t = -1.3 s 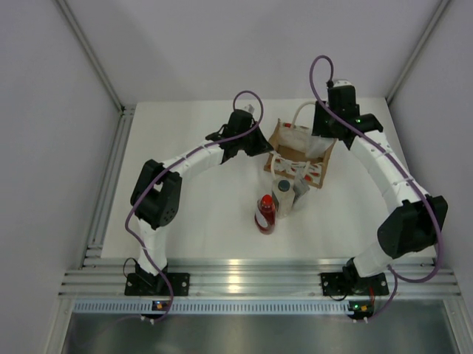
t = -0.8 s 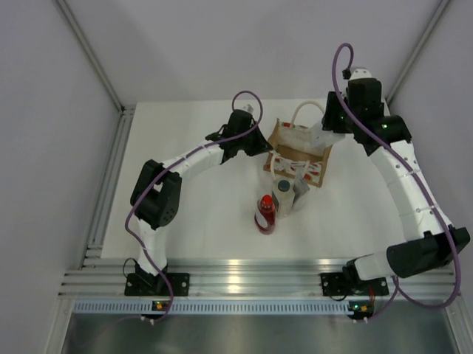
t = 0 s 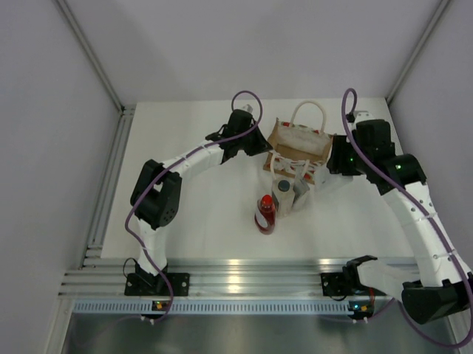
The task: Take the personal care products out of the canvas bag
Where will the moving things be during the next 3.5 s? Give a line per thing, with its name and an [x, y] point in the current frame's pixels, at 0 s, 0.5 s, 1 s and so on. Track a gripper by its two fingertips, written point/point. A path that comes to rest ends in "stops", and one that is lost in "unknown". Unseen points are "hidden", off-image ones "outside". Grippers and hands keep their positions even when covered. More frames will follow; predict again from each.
white bottle with dark cap: [333, 176] [331, 193] [329, 200] stops
left gripper: [273, 150]/[270, 152] [268, 121]/[253, 123] [257, 99]/[233, 103] [234, 105]/[207, 109] [210, 122]/[181, 126] [188, 142]/[155, 146] [167, 155]/[129, 161] [156, 163]/[119, 171]
right gripper: [330, 171]/[345, 175] [328, 188]/[342, 191] [326, 194]/[341, 196] [323, 192]/[339, 193] [320, 189]/[339, 190] [330, 189]/[350, 192] [351, 199]/[369, 204] [358, 211]/[375, 216]

